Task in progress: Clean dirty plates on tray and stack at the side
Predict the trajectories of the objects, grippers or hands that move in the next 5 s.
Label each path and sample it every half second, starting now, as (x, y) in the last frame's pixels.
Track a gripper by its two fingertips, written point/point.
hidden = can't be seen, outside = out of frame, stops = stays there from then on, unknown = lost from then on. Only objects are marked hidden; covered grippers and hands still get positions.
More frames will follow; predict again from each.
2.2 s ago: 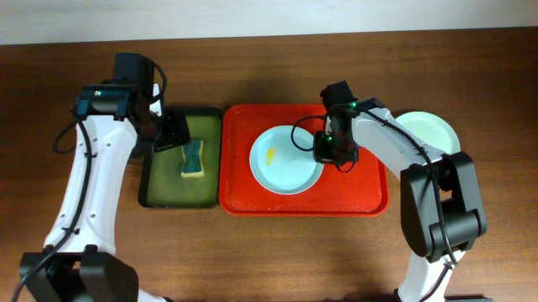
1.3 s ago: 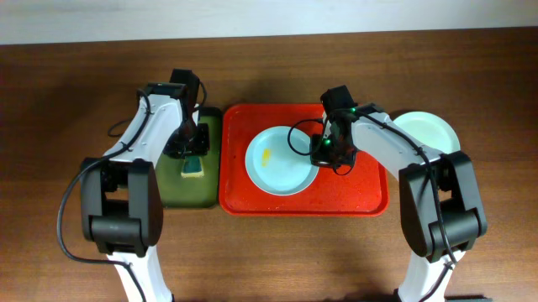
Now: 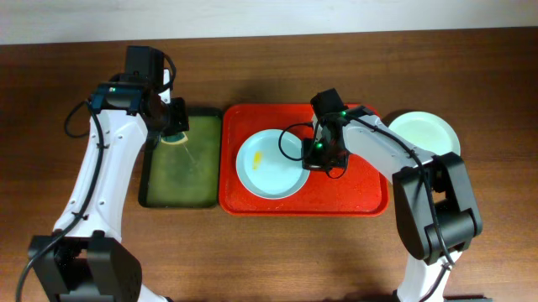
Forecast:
green and yellow sponge: (174, 129) (187, 124) (250, 148) (251, 164) (248, 149) (252, 161) (250, 156) (266, 159) (188, 162) (176, 172) (176, 172)
light blue plate: (272, 164) (272, 166) (266, 167) (270, 168) (270, 168) (271, 169) (270, 169) (270, 169) (270, 169) (277, 165) (254, 141)
robot's left gripper: (173, 124)/(173, 124) (186, 125)/(186, 125) (252, 147)/(252, 147) (253, 164)/(253, 164) (251, 149)/(251, 149) (254, 162)/(254, 162) (253, 155)/(253, 155) (272, 162)/(272, 162) (178, 170)/(178, 170) (102, 116)/(143, 97) (103, 116)/(144, 97)
robot's right gripper: (309, 168)/(309, 168) (307, 167)/(308, 167) (303, 168)/(303, 168) (305, 169)/(306, 169) (306, 169)/(307, 169) (306, 169)/(307, 169) (306, 169)/(307, 169) (306, 169)/(307, 169) (306, 169)/(307, 169) (299, 168)/(306, 169) (299, 134)/(299, 134)

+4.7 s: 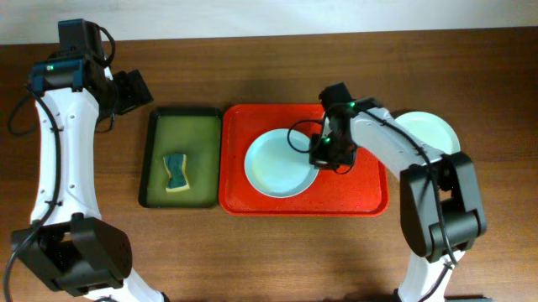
light blue plate: (282, 163) (236, 126) (190, 89) (247, 98) (364, 130) (428, 147) (423, 145) stops
robot's right gripper: (316, 169)/(316, 169) (253, 119)/(253, 119) (208, 73)/(208, 73) (244, 102)/(244, 102) (454, 155)/(454, 155) (451, 151)/(477, 170) (398, 135)/(424, 142) (363, 134)/(401, 135) (411, 138)/(474, 127) (399, 175)/(455, 170) (375, 184)/(419, 180)

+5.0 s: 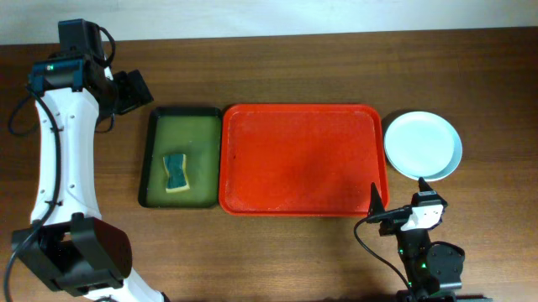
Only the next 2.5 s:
robot's left gripper: (103, 117)/(144, 97) (101, 112)/(144, 92) (82, 254)/(134, 233) (116, 186)/(159, 179) (133, 193)/(179, 190) (133, 193)/(179, 190)

